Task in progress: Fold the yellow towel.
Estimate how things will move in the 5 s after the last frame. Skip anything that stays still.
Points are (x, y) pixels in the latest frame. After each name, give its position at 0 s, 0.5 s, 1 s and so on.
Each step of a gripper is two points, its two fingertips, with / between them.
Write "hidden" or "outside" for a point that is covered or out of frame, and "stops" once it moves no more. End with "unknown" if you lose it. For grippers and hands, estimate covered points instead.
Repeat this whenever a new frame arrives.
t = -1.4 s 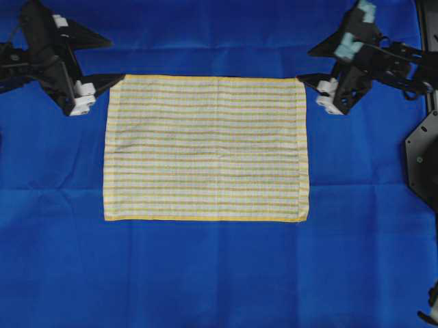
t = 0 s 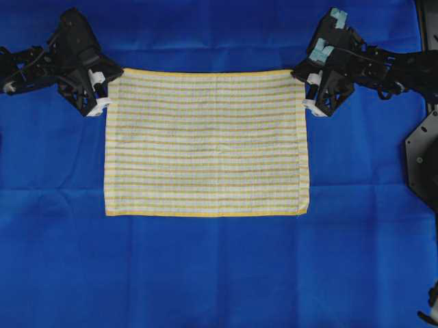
yellow striped towel: (206, 143) (206, 152) (206, 160) (206, 169) (206, 177) (206, 177) (205, 177) (205, 175) (204, 173) (205, 168) (208, 151)
robot's left gripper: (123, 68)/(125, 72) (120, 64)/(122, 68) (117, 94)/(118, 97) (110, 142)/(110, 146) (108, 171)/(107, 175) (114, 167)/(113, 186) (113, 146)/(113, 179) (119, 130)/(123, 160) (119, 127)/(125, 156) (118, 141)/(119, 145) (117, 129)/(117, 134)
robot's right gripper: (294, 73)/(297, 68) (297, 70)/(300, 65) (298, 95)/(301, 89) (307, 146)/(309, 140) (309, 172)/(309, 166) (302, 187)/(302, 171) (303, 186)/(305, 148) (293, 156)/(304, 124) (290, 155)/(299, 130) (293, 146)/(295, 141) (305, 128)/(306, 122)

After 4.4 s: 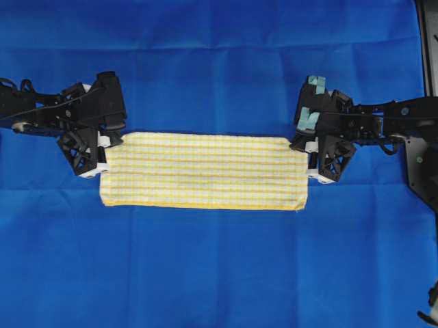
yellow striped towel: (204, 172) (208, 154) (211, 137) (215, 120) (230, 111) (249, 109) (261, 116) (265, 118) (248, 127) (231, 130) (228, 134)
robot's left gripper: (120, 141)/(121, 145) (118, 132)/(119, 136) (115, 125)/(116, 129) (131, 151)/(131, 156) (179, 192)/(179, 196) (252, 212)/(252, 217) (282, 218)/(282, 223) (286, 220)/(286, 224) (258, 213)/(258, 218) (222, 212)/(222, 216) (219, 214)/(218, 218)
robot's right gripper: (293, 147)/(295, 142) (302, 131)/(303, 126) (308, 123)/(310, 118) (296, 78)/(299, 73) (276, 25)/(280, 21) (257, 8)/(260, 3) (259, 9)/(262, 4) (260, 11)/(263, 6) (240, 22)/(244, 18) (217, 25)/(220, 20) (208, 39)/(211, 34)

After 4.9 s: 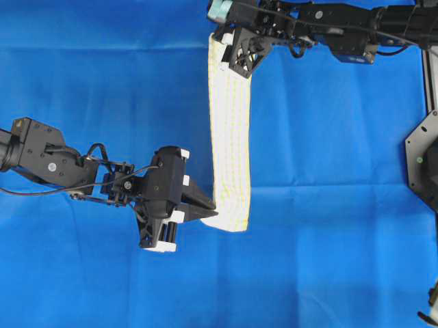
yellow striped towel: (230, 134) (222, 135) (212, 139) (212, 139) (212, 139) (212, 138) (212, 135) (212, 132) (212, 129) (212, 125) (211, 143)
robot's left gripper: (221, 212)/(220, 217) (216, 203)/(214, 230) (193, 173)/(190, 213) (187, 112)/(188, 157) (180, 85)/(185, 130) (180, 33)/(195, 71) (187, 25)/(204, 57) (195, 41)/(200, 49) (198, 43)/(200, 47) (200, 33)/(202, 38) (192, 75)/(193, 80)
robot's right gripper: (213, 36)/(216, 31) (199, 47)/(208, 28) (206, 45)/(222, 8) (239, 92)/(250, 51) (252, 102)/(261, 61) (245, 56)/(262, 23) (238, 55)/(257, 29) (240, 49)/(247, 40) (240, 45)/(243, 41) (240, 34)/(244, 30) (245, 71)/(248, 67)

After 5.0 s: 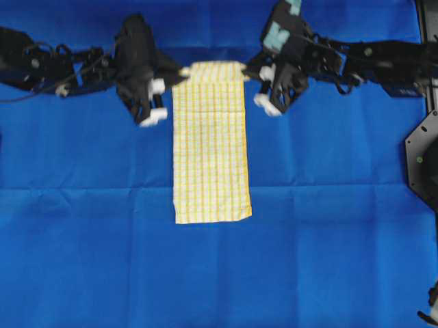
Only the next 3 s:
yellow striped towel: (211, 143) (211, 160) (211, 171) stops
robot's left gripper: (192, 75)/(193, 80) (193, 147)/(193, 152) (190, 190)/(190, 195) (190, 198)/(190, 203) (187, 187)/(184, 220) (164, 181)/(156, 223) (97, 142)/(86, 189)
robot's right gripper: (245, 71)/(248, 66) (255, 132)/(257, 127) (256, 174)/(257, 169) (253, 186)/(253, 180) (251, 207)/(253, 172) (273, 201)/(270, 161) (345, 183)/(337, 139)

